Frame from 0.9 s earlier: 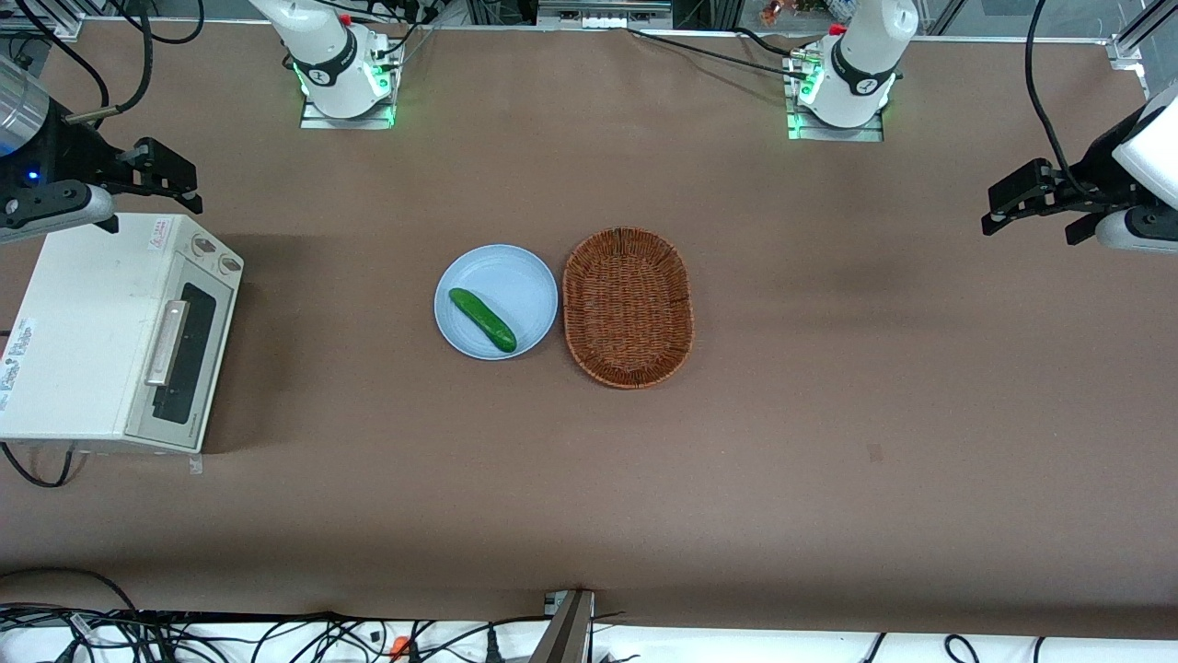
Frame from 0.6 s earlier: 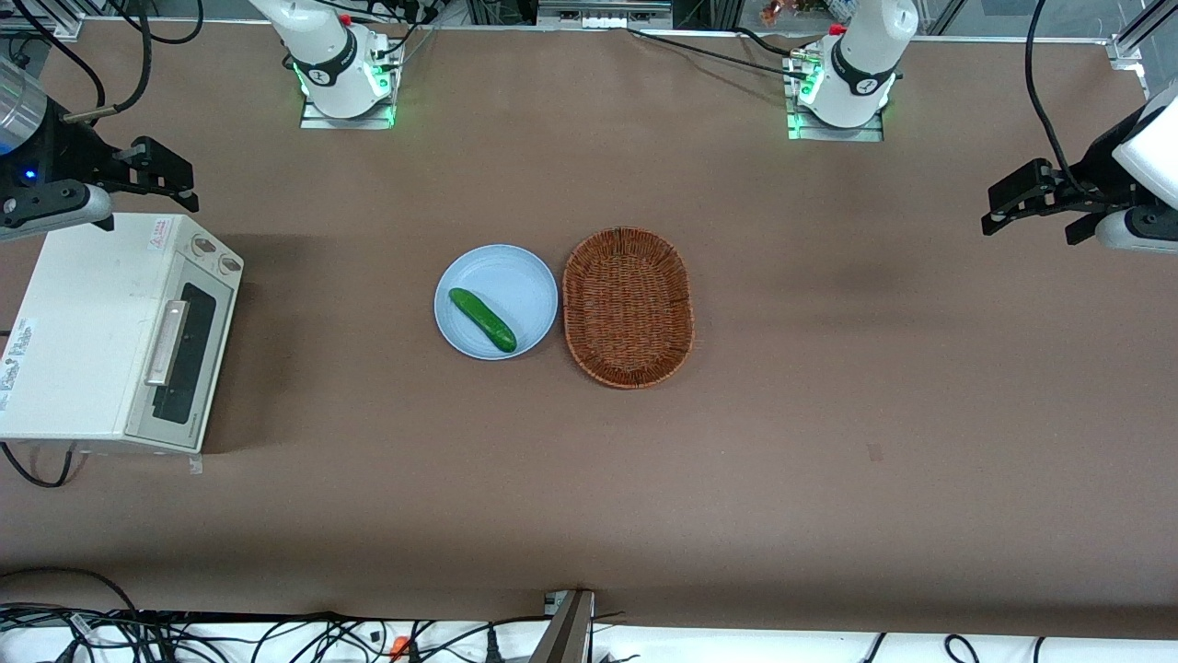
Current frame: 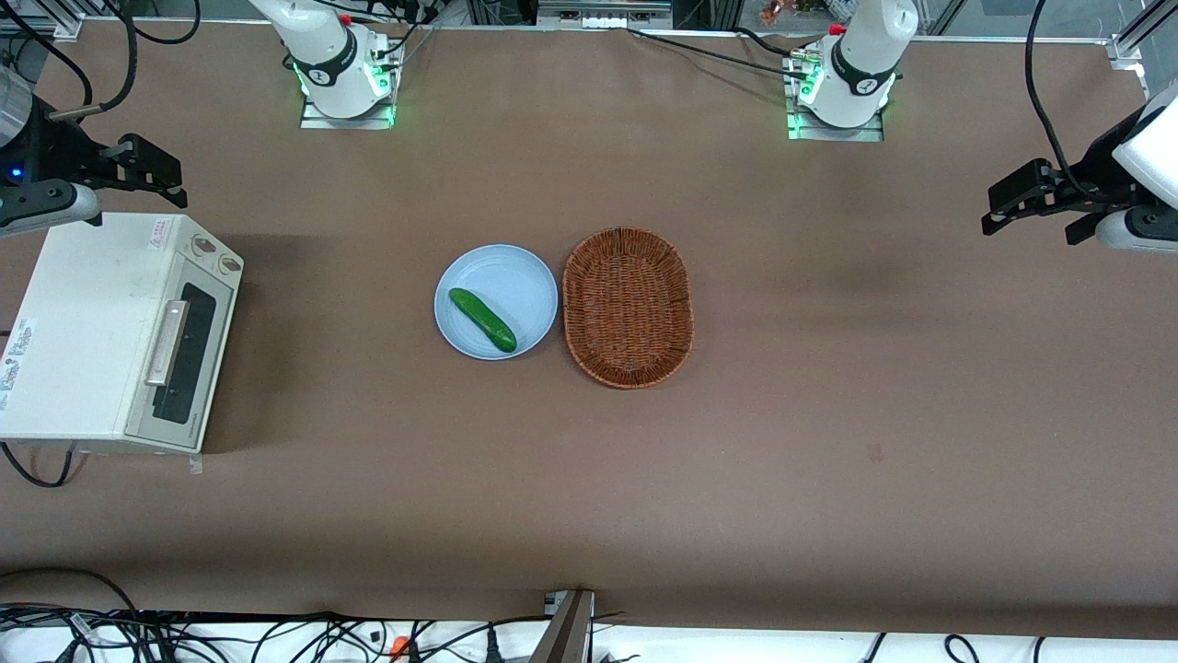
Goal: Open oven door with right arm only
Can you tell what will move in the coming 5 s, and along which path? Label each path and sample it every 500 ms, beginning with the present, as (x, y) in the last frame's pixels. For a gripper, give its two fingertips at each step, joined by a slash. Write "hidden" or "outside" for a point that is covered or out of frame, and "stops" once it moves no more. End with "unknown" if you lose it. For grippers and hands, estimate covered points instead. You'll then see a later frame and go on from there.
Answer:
toaster oven door with glass window: (182, 355) (182, 355) (182, 355) (182, 355) (182, 355) (182, 355) (184, 356) (218, 361) (251, 367) stops
gripper: (104, 219)/(181, 202) (103, 218)/(179, 201) (100, 218)/(176, 201) (114, 266)/(168, 257) (151, 333)/(151, 333) (168, 349)/(169, 349) (171, 350)/(172, 350) (247, 362)/(248, 362) (318, 380)/(319, 380) (261, 370)/(298, 377) (187, 272)/(257, 271)

